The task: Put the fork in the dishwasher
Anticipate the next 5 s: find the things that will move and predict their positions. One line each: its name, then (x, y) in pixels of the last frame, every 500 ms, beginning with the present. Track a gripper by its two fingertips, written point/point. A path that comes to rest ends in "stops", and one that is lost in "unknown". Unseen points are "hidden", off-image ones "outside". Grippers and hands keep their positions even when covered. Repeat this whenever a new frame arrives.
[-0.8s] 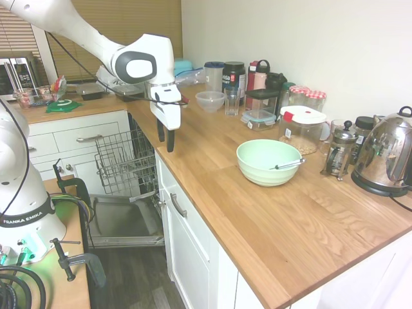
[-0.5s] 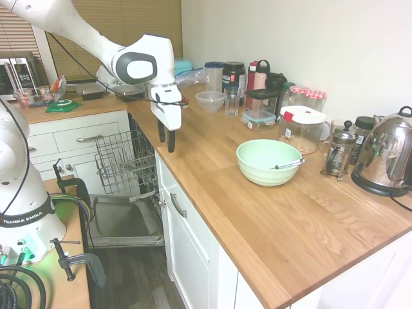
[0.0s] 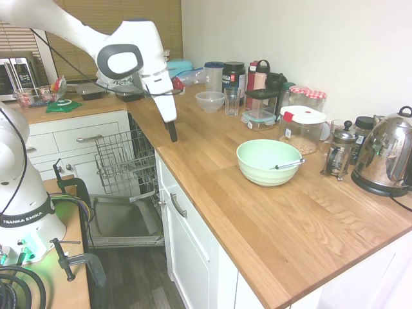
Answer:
silver metal fork: (277, 167) (277, 167) (277, 167) (277, 167) (277, 167) (277, 167) (278, 167) (279, 165) (279, 158) (267, 134) (224, 110)
gripper: (177, 136)/(172, 125) (205, 115)/(203, 100) (254, 130)/(256, 114) (274, 153)/(280, 138) (276, 161)/(285, 148) (280, 169)/(289, 156) (284, 171)/(289, 163) (287, 168)/(289, 166) (290, 164)/(290, 164) (278, 130)/(278, 129) (229, 107)/(229, 106)

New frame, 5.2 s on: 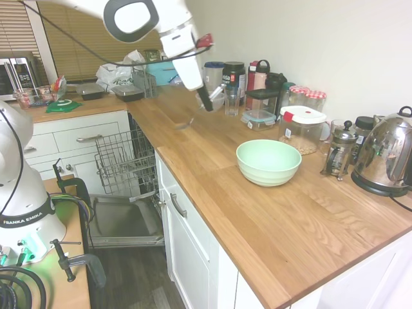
silver metal fork: (201, 108) (136, 132) (120, 131) (107, 128) (111, 140) (111, 140) (119, 147) (125, 154) (129, 160) (130, 165) (130, 165)
gripper: (204, 106)/(204, 105) (141, 130)/(141, 130) (126, 130)/(125, 131) (112, 126)/(112, 126) (116, 138)/(116, 138) (115, 137)/(115, 138) (123, 149)/(123, 149) (135, 160)/(134, 160) (134, 161)/(133, 162) (136, 159)/(132, 162) (129, 143)/(123, 149)

